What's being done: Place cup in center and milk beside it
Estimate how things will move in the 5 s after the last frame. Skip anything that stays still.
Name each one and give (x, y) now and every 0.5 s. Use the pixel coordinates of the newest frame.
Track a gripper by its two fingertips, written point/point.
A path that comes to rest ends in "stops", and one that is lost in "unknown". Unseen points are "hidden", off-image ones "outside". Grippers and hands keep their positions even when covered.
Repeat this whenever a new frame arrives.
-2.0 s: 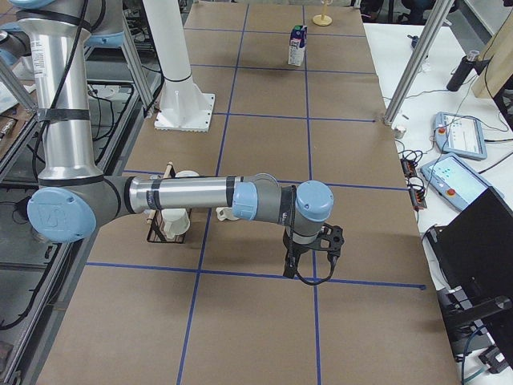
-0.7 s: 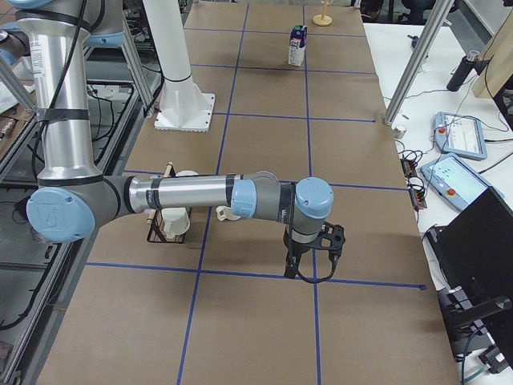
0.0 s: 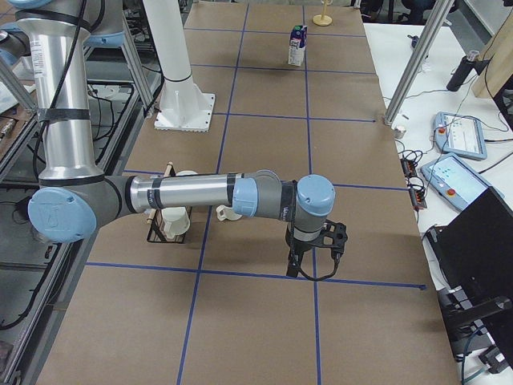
robot's right gripper: (297, 243)/(291, 271) (297, 242)/(292, 271) (301, 238)/(297, 266) (306, 224)/(304, 252) (304, 207)/(304, 234) (292, 165)/(293, 188) (262, 177)/(265, 199) (243, 193)/(248, 214) (235, 196)/(239, 217) (235, 197)/(239, 217) (235, 201)/(239, 216)

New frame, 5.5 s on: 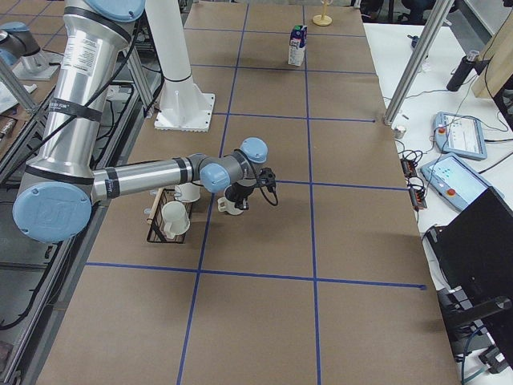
white mug with dark interior: (232, 201) (272, 167) (303, 137) (320, 114) (313, 113) (310, 113) (310, 113) (310, 113) hidden hidden hidden
robot's left gripper: outside outside outside outside outside outside outside outside/(287, 0) (289, 14)/(284, 22) (295, 21)/(290, 29) (297, 19)/(293, 28)
robot's right gripper: (238, 205)/(238, 206) (273, 178)/(273, 179) (313, 133)/(313, 134) (321, 115)/(321, 116) (311, 110)/(310, 111) (312, 106)/(310, 113) (323, 99)/(320, 115) (326, 117)/(324, 134) (323, 132)/(322, 150) stops

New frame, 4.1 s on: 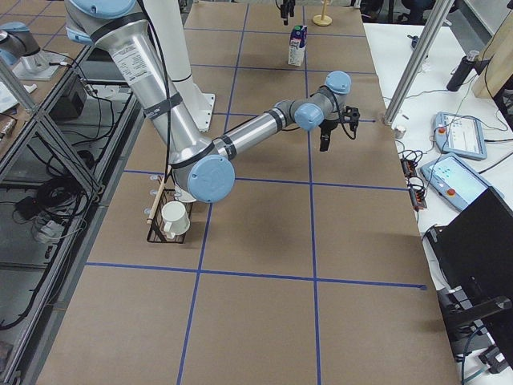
blue and white milk carton: (297, 46) (297, 46) (297, 46) (297, 46) (297, 46) (297, 45) (297, 45) (297, 45) (300, 43) (305, 53) (309, 71)
robot's left gripper: (290, 15)/(285, 23) (295, 21)/(290, 29) (297, 19)/(293, 28) (300, 21)/(296, 30) (301, 23)/(297, 32) (300, 25)/(297, 34) (299, 27)/(295, 36) (297, 30)/(295, 35) (300, 26)/(298, 31) (312, 34)/(312, 39) (321, 61)/(323, 66)

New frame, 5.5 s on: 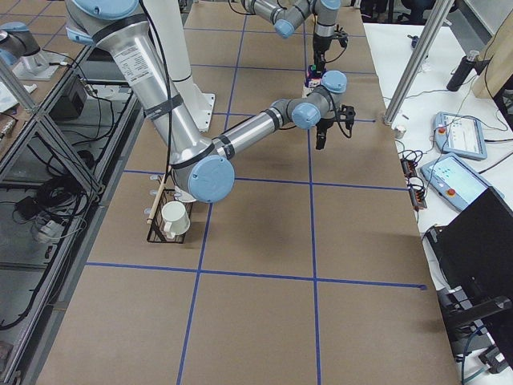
robot's left gripper: (314, 71)/(316, 77) (311, 74)/(312, 80) (311, 72)/(313, 80) (314, 52)/(317, 61) (308, 18)/(311, 26) outside/(310, 3) outside outside/(288, 1) outside stops
robot's right gripper: (319, 130)/(318, 148) (319, 131)/(318, 148) (319, 130)/(318, 148) (315, 138)/(315, 156) (319, 151)/(319, 170) (330, 172)/(330, 192) (327, 201)/(327, 225) (309, 227)/(306, 253) (303, 238)/(297, 265) (301, 232)/(294, 259) (300, 231)/(294, 258)

